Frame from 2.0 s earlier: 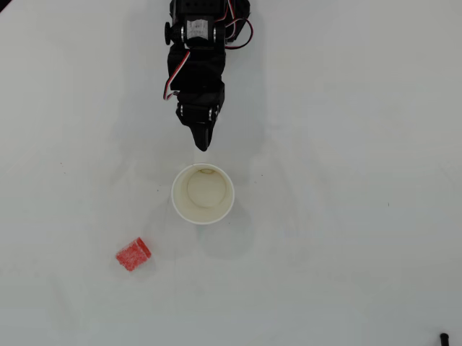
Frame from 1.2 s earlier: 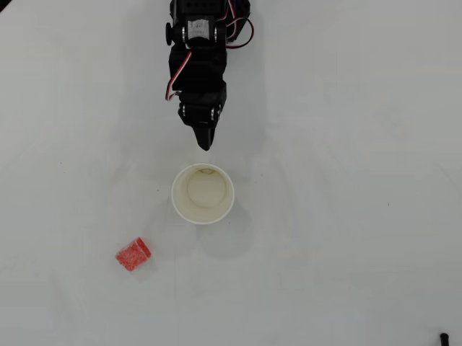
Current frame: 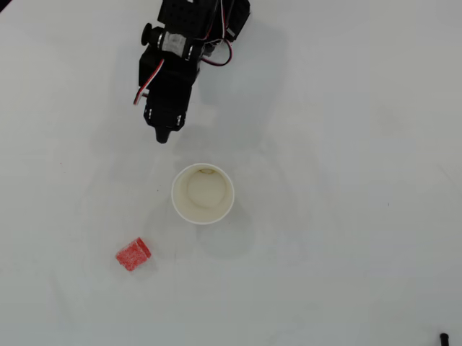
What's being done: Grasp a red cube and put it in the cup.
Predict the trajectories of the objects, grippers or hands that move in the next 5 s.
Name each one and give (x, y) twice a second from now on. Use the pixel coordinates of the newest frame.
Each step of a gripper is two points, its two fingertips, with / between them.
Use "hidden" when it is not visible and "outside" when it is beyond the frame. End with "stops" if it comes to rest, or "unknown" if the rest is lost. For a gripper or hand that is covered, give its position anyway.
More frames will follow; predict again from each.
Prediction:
gripper: (164, 138)/(164, 138) (138, 158)/(138, 158) (121, 196)/(121, 196) (127, 218)/(127, 218) (129, 232)/(129, 232) (122, 226)/(122, 226) (119, 237)/(119, 237) (142, 241)/(142, 241) (150, 245)/(167, 252) (148, 243)/(177, 254) (130, 240)/(172, 257)

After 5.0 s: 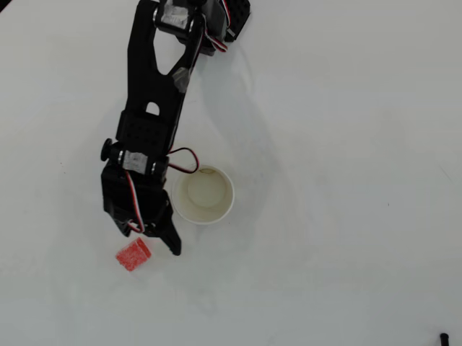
gripper: (132, 240)/(175, 257) (121, 242)/(165, 262) (122, 244)/(165, 263) (124, 244)/(165, 264) (124, 246)/(164, 267) (124, 248)/(164, 268) (124, 247)/(163, 267) (109, 247)/(147, 270) (108, 250)/(146, 272) (118, 249)/(156, 269) (122, 236)/(159, 257)

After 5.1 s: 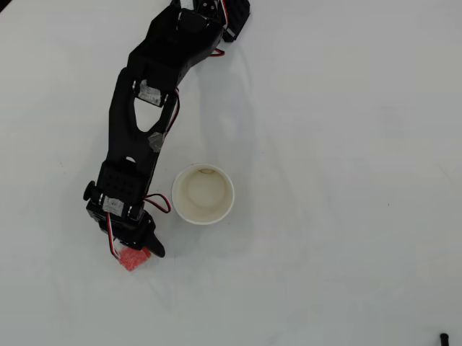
red cube: (134, 254) (134, 254) (134, 254) (134, 254) (134, 254) (127, 254) (117, 254) (115, 254) (114, 254) (109, 262) (113, 258)
gripper: (123, 235)/(160, 256) (123, 235)/(160, 256) (115, 250)/(153, 271) (116, 250)/(153, 270) (117, 248)/(155, 268) (120, 243)/(135, 251) (119, 242)/(131, 249) (119, 242)/(131, 249) (117, 244)/(130, 251) (112, 258)/(125, 266) (120, 251)/(133, 258)

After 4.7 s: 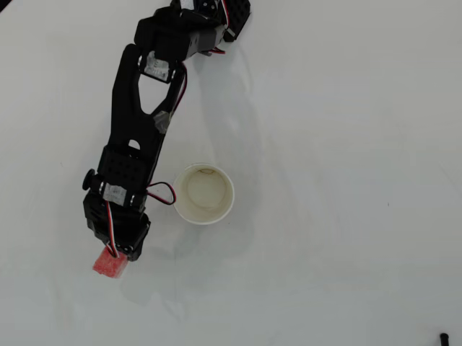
red cube: (111, 262) (115, 255) (118, 249) (126, 238) (132, 227) (145, 215) (160, 206) (175, 198) (189, 192) (205, 191) (207, 190)
gripper: (114, 253)/(128, 260) (119, 246)/(132, 253) (122, 243)/(135, 250) (132, 232)/(147, 238) (135, 221)/(150, 228) (143, 211)/(157, 217) (162, 196)/(178, 201) (176, 194)/(192, 198) (186, 191)/(202, 193) (202, 190)/(218, 192) (204, 190)/(220, 191)

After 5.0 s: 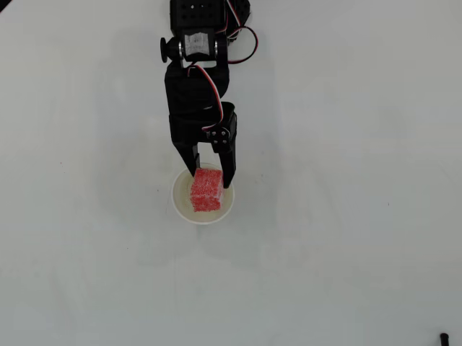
gripper: (204, 190)/(220, 191) (204, 189)/(219, 190) (203, 188)/(219, 190) (201, 187)/(234, 191) (192, 187)/(225, 192) (150, 175)/(166, 183) (136, 160)/(136, 160) (159, 148)/(159, 148) (187, 141)/(187, 141) (194, 138)/(194, 138) (194, 140)/(194, 140)

